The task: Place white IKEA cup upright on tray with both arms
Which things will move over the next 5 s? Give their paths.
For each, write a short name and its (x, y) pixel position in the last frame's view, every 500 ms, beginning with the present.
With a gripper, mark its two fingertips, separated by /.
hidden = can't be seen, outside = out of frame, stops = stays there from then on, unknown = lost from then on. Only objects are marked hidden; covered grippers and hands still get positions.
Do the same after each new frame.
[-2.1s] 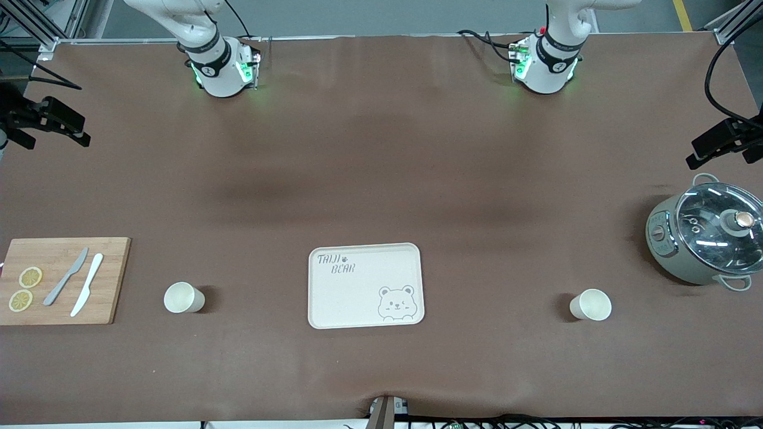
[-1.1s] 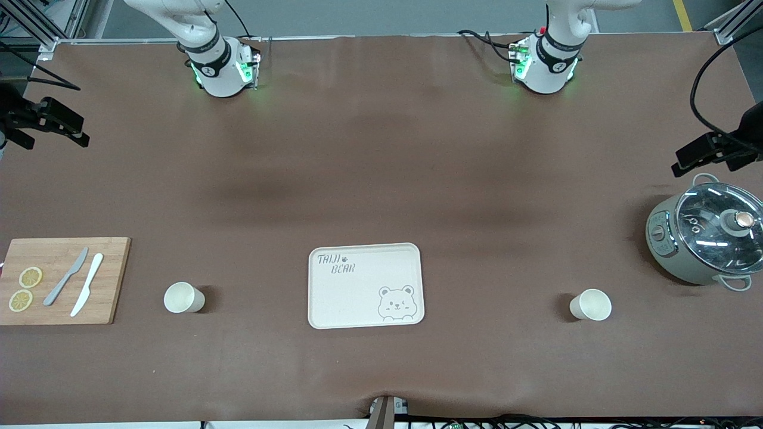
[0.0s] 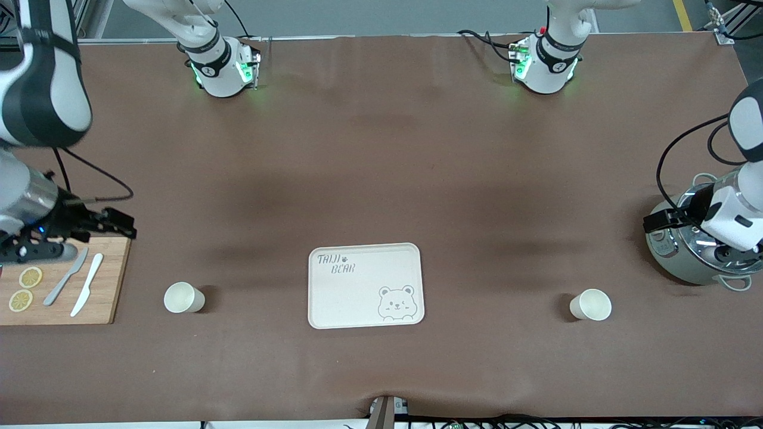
white cup: (184, 298) (184, 298) (184, 298) (184, 298) (184, 298) (184, 298) (186, 299) (190, 301) (194, 302) (223, 297) (264, 288)
white cup: (590, 305) (590, 305) (590, 305) (590, 305) (590, 305) (591, 306) (598, 307) (607, 305) (616, 303) (588, 298) (540, 291)
robot's left gripper: (647, 230)/(690, 223) (636, 261)/(676, 255) (621, 287)/(658, 281) (605, 295)/(641, 291) (596, 303)/(630, 298) (601, 305)/(612, 303) (610, 309)/(611, 309) (634, 318)/(636, 318) (640, 307)/(641, 306) (605, 296)/(607, 296) (548, 288)/(550, 287)
robot's right gripper: (91, 240)/(134, 236) (110, 281)/(148, 279) (130, 301)/(165, 300) (137, 301)/(171, 300) (145, 305)/(178, 304) (150, 306)/(181, 305) (165, 307)/(176, 306) (170, 307)/(172, 307) (176, 306)/(178, 306) (210, 296)/(211, 296) (253, 285)/(255, 286)

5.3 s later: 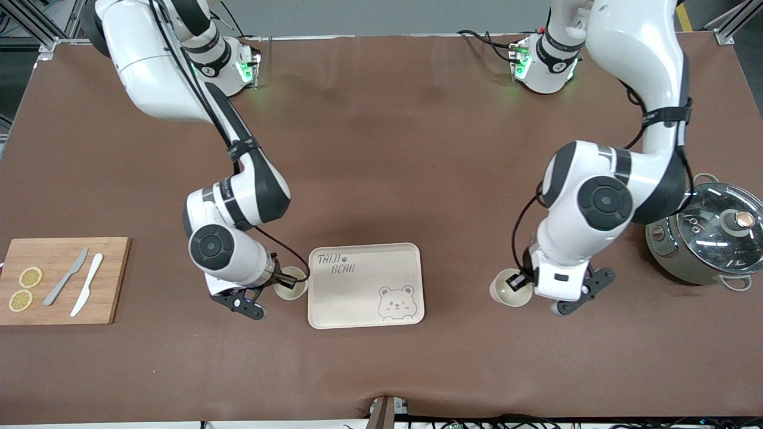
white cup: (290, 282) (303, 283) (317, 283) (328, 284) stops
white cup: (511, 287) (475, 281) (439, 275) (408, 270) (403, 266) stops
robot's left gripper: (520, 282)/(521, 281) (475, 274)/(476, 273) (430, 265)/(431, 264) (415, 263)/(416, 262) (410, 262)/(411, 261) (402, 271)/(419, 256) (416, 279)/(443, 257) (462, 277)/(494, 255) (518, 262)/(555, 245) (584, 241)/(625, 230) (631, 216)/(676, 211)
robot's right gripper: (281, 278)/(282, 278) (293, 282)/(294, 283) (317, 280)/(318, 280) (318, 280)/(321, 282) (308, 274)/(329, 288) (295, 264)/(324, 280) (234, 193)/(275, 208) (98, 108)/(147, 115) (22, 129)/(70, 130) (30, 136)/(77, 138) (30, 136)/(78, 138)

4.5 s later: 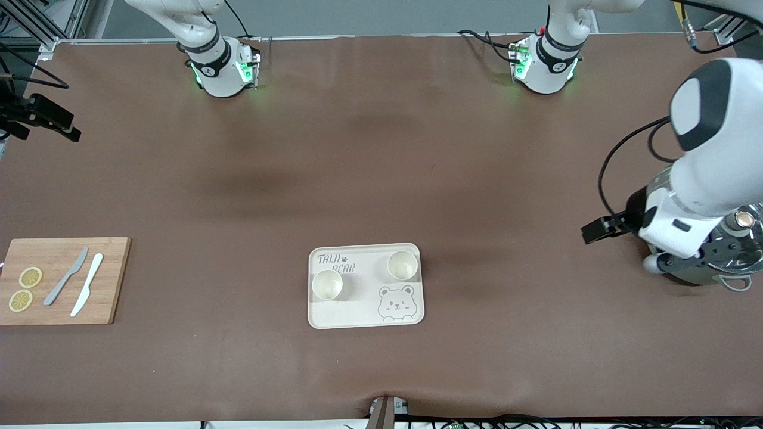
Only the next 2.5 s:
robot's left gripper: (586, 239)/(628, 228) (633, 215)/(678, 211) (646, 209)/(693, 207) (660, 209)/(709, 206) (665, 209)/(715, 206) (666, 209)/(716, 206)

